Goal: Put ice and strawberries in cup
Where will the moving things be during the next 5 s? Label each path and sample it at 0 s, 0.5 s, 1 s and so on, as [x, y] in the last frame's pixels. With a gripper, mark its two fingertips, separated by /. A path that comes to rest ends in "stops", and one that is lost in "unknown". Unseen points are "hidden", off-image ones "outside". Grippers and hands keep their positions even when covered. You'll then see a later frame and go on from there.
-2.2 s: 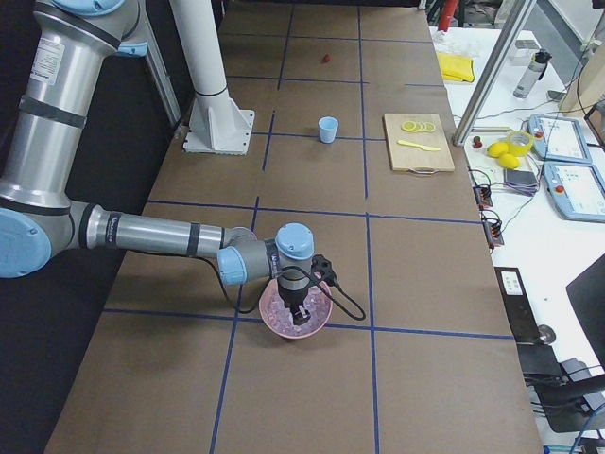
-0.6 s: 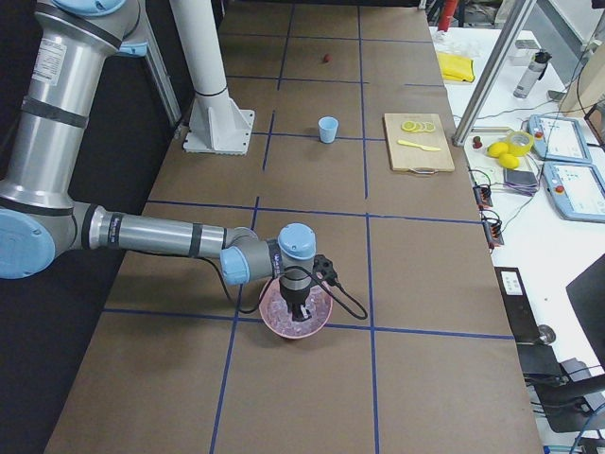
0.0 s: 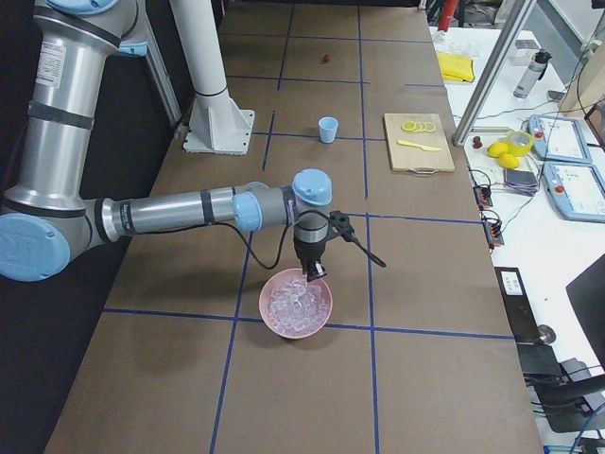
clear ice cube: [314, 280] [326, 220] [339, 159] [342, 127] [335, 121] [329, 117] [328, 119] [328, 121] hidden hidden hidden
robot's right gripper: [307, 273]/[311, 279] [343, 204]/[347, 209] [348, 142]/[350, 147] [341, 116]/[342, 120] [334, 113]/[335, 117] [328, 114]/[328, 117] [326, 115]/[327, 119] [327, 117]/[328, 120] [326, 114]/[328, 121] [327, 109]/[329, 120] [339, 111]/[342, 126]

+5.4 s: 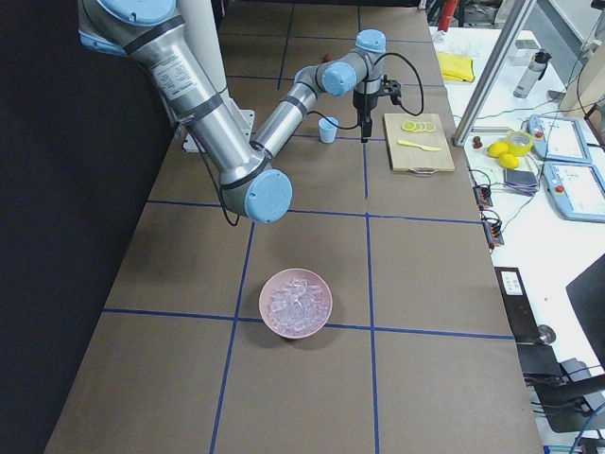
red strawberry: [326, 58] [326, 58] [326, 58] [326, 58] [326, 58] [326, 58] [326, 58] [326, 58] [328, 55] [333, 51] [337, 47]
robot's left gripper: outside/[333, 3] [328, 17]/[329, 26] [328, 42]/[329, 50] [327, 50]/[328, 59] [327, 51]/[328, 60] [326, 52]/[328, 61] [327, 54]/[328, 61] [327, 54]/[328, 61] [327, 57]/[327, 60] [328, 49]/[328, 51] [337, 45]/[339, 48]
robot's right gripper: [360, 124]/[363, 142] [373, 157]/[381, 177] [374, 174]/[384, 196] [373, 179]/[383, 201] stops

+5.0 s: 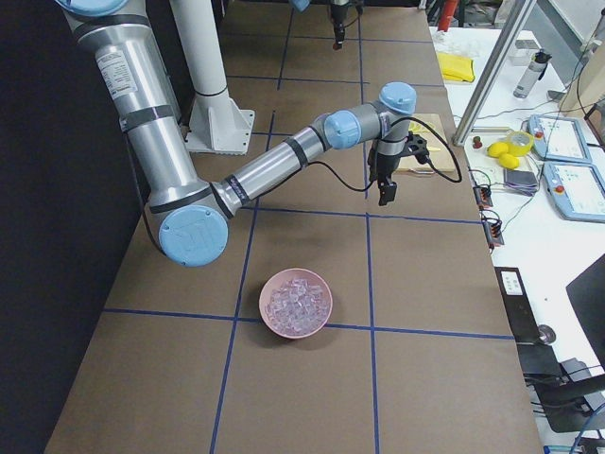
red strawberry: [337, 46] [336, 68] [335, 90] [334, 108] [331, 115] [328, 117] hidden hidden hidden hidden hidden
robot's left gripper: [337, 45]/[338, 48] [337, 62]/[339, 66] [334, 89]/[336, 93] [336, 108]/[338, 111] [332, 113]/[334, 117] [329, 114]/[331, 118] [327, 108]/[333, 119] [339, 90]/[343, 102] [351, 51]/[352, 63] [358, 18]/[356, 28] outside/[350, 2]
robot's right gripper: [373, 181]/[382, 204] [373, 188]/[382, 211] [372, 191]/[381, 215] [372, 192]/[381, 215] [372, 192]/[381, 215] [372, 192]/[381, 215] [372, 192]/[381, 215] [375, 200]/[384, 225] [369, 235]/[379, 265] [365, 259]/[373, 293] [358, 268]/[365, 301]

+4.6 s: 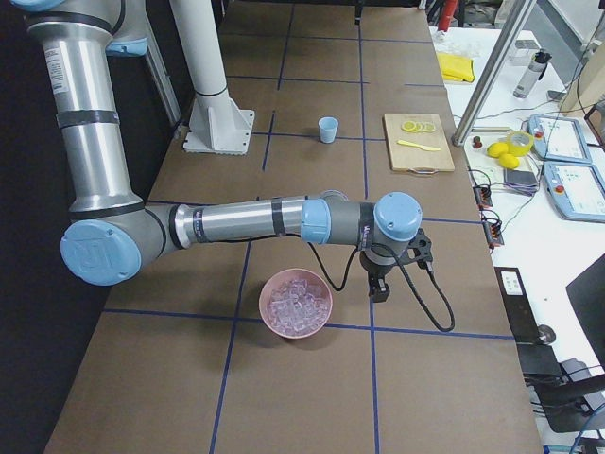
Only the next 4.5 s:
robot's left gripper: [358, 13]/[356, 23] outside outside outside outside stops
robot's right gripper: [364, 260]/[372, 294] [358, 268]/[364, 302] [357, 271]/[363, 305] [357, 273]/[363, 307] [356, 274]/[362, 308] [355, 276]/[360, 310] [351, 282]/[356, 316] [342, 295]/[347, 330] stops

